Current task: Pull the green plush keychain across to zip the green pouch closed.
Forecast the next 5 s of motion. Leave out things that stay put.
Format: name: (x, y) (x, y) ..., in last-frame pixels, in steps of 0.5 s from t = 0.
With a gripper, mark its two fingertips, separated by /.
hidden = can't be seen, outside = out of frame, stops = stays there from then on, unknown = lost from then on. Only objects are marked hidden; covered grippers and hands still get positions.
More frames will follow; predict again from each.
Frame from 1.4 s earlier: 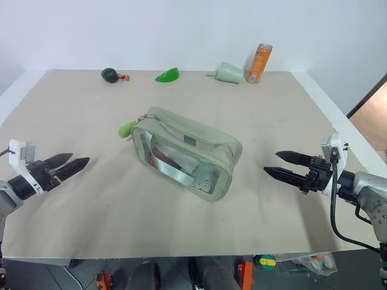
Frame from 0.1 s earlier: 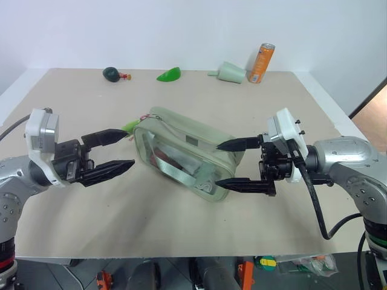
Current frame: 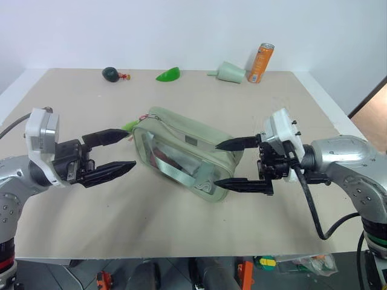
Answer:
green zippered pouch: (187, 153) (190, 150) (193, 147) (193, 149) (189, 161) stops
green plush ring keychain: (128, 129) (130, 131) (132, 133) (123, 138) (125, 159) (125, 159) (125, 159) (125, 159) (125, 159) (125, 159) (123, 155)
left gripper: (131, 133)/(137, 163) (130, 129)/(137, 157) (129, 125)/(138, 152) (125, 124)/(134, 149) (115, 124)/(125, 147) (115, 124)/(124, 147) (132, 133)/(135, 161) (125, 136)/(131, 162) (119, 139)/(126, 163) (114, 141)/(123, 164) (117, 145)/(123, 158)
right gripper: (215, 147)/(213, 183) (222, 142)/(218, 167) (230, 136)/(222, 151) (230, 134)/(223, 145) (208, 150)/(213, 169) (239, 118)/(247, 155) (238, 146)/(239, 175) (237, 151)/(236, 173) (236, 156)/(233, 170) (234, 160)/(230, 168) (234, 160)/(230, 168)

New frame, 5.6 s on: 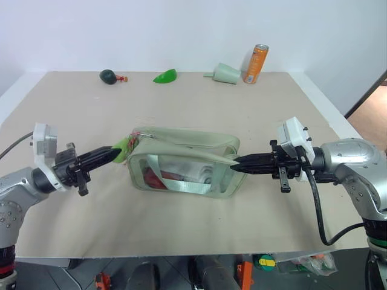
green zippered pouch: (186, 162) (185, 163) (184, 163) (184, 163) (185, 163) (186, 163) (189, 164) (193, 167) (195, 166) stops
green plush ring keychain: (122, 150) (157, 125) (166, 132) (162, 133) (162, 133) (162, 133) (164, 135) (167, 138) stops
left gripper: (120, 149)/(122, 150) (157, 123)/(158, 125) (164, 131)/(166, 143) (134, 99)/(142, 116) (133, 128)/(140, 140) (134, 153)/(140, 158) (139, 156)/(143, 159) (143, 159)/(146, 161) (146, 159)/(149, 161) stops
right gripper: (233, 159)/(230, 167) (232, 158)/(229, 166) (232, 158)/(228, 165) (232, 158)/(228, 165) (231, 158)/(228, 165) (231, 158)/(227, 165) (241, 131)/(237, 151) (243, 105)/(241, 134) (195, 94)/(193, 127) (186, 112)/(192, 146) (171, 115)/(177, 150)

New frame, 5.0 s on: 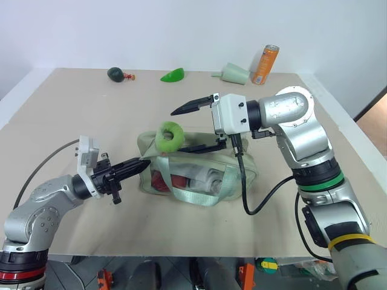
green zippered pouch: (197, 167) (197, 167) (197, 167) (197, 167) (197, 167) (197, 167) (197, 167) (197, 165) (198, 162) (207, 159) (205, 163)
green plush ring keychain: (170, 137) (165, 134) (166, 134) (166, 134) (165, 134) (164, 134) (163, 133) (180, 128) (220, 114) (277, 120) (272, 153)
left gripper: (148, 159)/(151, 161) (148, 159)/(151, 161) (148, 158)/(151, 161) (148, 158)/(151, 161) (147, 158)/(150, 161) (147, 158)/(150, 161) (147, 158)/(150, 160) (148, 157)/(151, 160) (149, 156)/(153, 158) (159, 157)/(163, 159) (157, 158)/(161, 160)
right gripper: (171, 115)/(177, 150) (166, 132)/(167, 135) (172, 120)/(176, 144) (173, 108)/(178, 140) (163, 117)/(171, 148) (158, 121)/(166, 147) (164, 130)/(170, 142) (185, 128)/(188, 134) (225, 115)/(228, 121) (282, 121)/(283, 127) (264, 155)/(264, 161)

